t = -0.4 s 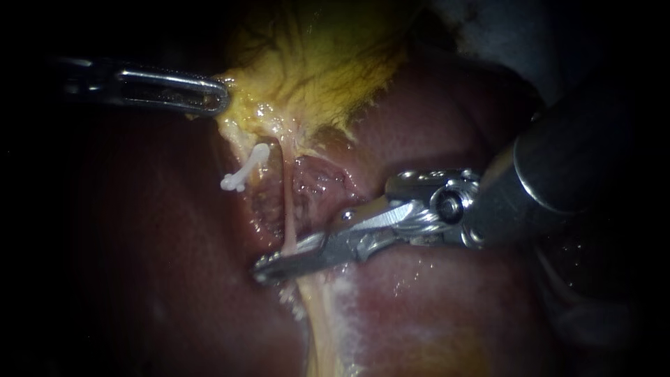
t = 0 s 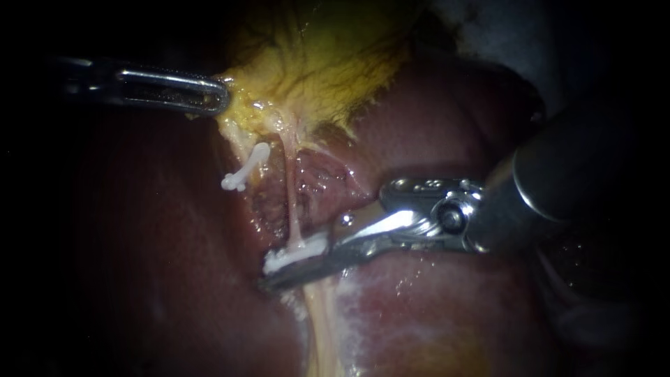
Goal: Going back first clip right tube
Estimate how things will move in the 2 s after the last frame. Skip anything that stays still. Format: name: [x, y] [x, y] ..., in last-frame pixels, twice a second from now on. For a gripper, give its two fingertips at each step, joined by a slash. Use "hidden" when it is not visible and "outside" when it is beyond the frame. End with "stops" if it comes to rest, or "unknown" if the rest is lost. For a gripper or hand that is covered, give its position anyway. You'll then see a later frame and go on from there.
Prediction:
white surgical clip: [295, 253] [310, 248] [308, 248] [318, 250] [328, 251]
yellow-green gallbladder: [313, 65] [314, 65] [313, 65] [323, 64] [334, 63]
left gripper: [228, 96]/[226, 103] [228, 96]/[226, 103] [228, 96]/[226, 103] [250, 102]/[249, 99] [271, 108]/[272, 95]
right gripper: [265, 261]/[261, 286] [316, 230]/[301, 289] [374, 205]/[378, 278] [389, 194]/[393, 268] [404, 183]/[408, 259]

